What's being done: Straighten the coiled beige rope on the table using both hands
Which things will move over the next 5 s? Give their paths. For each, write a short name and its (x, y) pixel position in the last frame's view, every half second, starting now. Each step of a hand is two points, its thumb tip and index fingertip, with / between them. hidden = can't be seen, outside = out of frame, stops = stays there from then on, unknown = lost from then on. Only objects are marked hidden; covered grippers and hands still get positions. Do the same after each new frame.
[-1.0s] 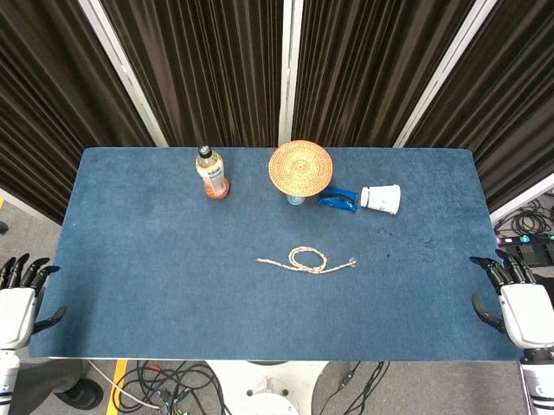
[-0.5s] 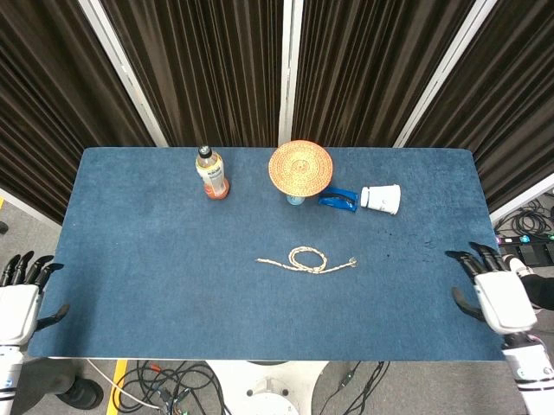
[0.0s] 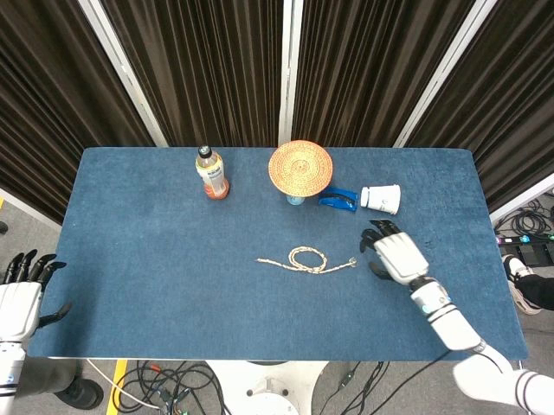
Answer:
beige rope: (308, 262) (308, 262) (308, 262) (309, 261) (316, 259) (320, 258) (320, 259) (320, 259) (321, 256) (318, 255) (306, 264)
left robot hand: (71, 303)/(67, 264) (69, 305)/(65, 266) (70, 306)/(65, 267) (89, 303)/(88, 265) (173, 288)/(184, 256) (240, 279)/(251, 256) (267, 267)/(274, 254) (272, 266)/(277, 258) (266, 263)/(272, 255) (225, 257)/(230, 248) (165, 258)/(169, 248)
right robot hand: (370, 264)/(362, 249) (352, 267)/(345, 257) (345, 267)/(340, 259) (346, 265)/(342, 257) (359, 257)/(354, 249) (369, 254)/(364, 246) (368, 254)/(364, 246) (369, 254)/(365, 246) (377, 254)/(373, 246) (405, 253)/(401, 245) (436, 258)/(435, 249)

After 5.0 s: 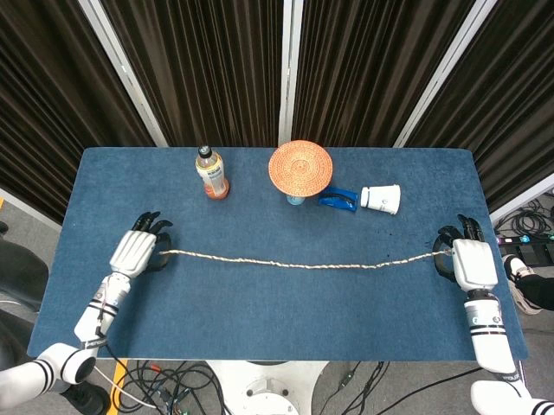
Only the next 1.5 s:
beige rope: (306, 264) (294, 259) (294, 265) (294, 265)
left robot hand: (165, 258)/(169, 248) (158, 261)/(160, 252) (162, 269)/(165, 240) (100, 270)/(95, 229)
right robot hand: (436, 258)/(435, 249) (431, 264)/(429, 256) (422, 277)/(422, 239) (472, 278)/(480, 231)

